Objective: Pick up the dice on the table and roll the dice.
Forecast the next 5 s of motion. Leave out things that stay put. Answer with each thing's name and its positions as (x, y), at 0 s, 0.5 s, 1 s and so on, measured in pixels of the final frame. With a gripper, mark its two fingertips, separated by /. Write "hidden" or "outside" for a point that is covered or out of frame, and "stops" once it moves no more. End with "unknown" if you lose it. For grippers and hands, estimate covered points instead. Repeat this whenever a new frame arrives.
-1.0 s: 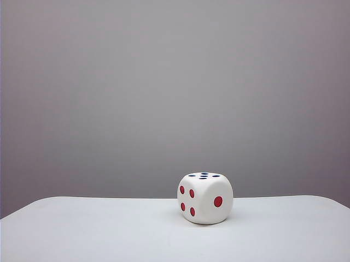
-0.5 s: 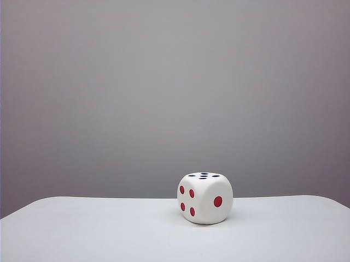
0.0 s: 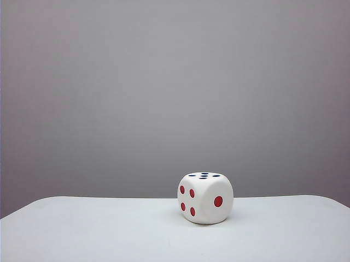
large white dice: (205, 198) (205, 198) (205, 198) (205, 198) (205, 198) (205, 198) (206, 191) (204, 147) (219, 157) (235, 178) (243, 195)
robot's left gripper: outside (27, 5)/(28, 4) (65, 40)/(65, 39) (95, 84)/(99, 81) (113, 103)/(131, 90) (111, 107)/(130, 93) (111, 107)/(130, 93) (113, 106)/(132, 90) (129, 63)/(142, 38) (132, 2)/outside (129, 18)/outside
robot's right gripper: outside outside (316, 11)/(316, 11) (255, 93)/(261, 96) (212, 145)/(236, 159) (208, 171)/(234, 185) (208, 183)/(215, 187) (204, 134)/(211, 139) (206, 67)/(216, 78) outside outside

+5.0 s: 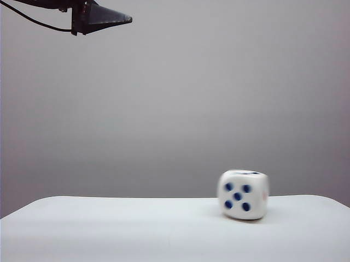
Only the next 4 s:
robot's left gripper: (129, 17)/outside (89, 49)/(97, 44) (46, 10)/(56, 7) outside outside outside outside outside outside
robot's right gripper: outside (308, 5)/(344, 33) outside outside outside outside outside outside outside

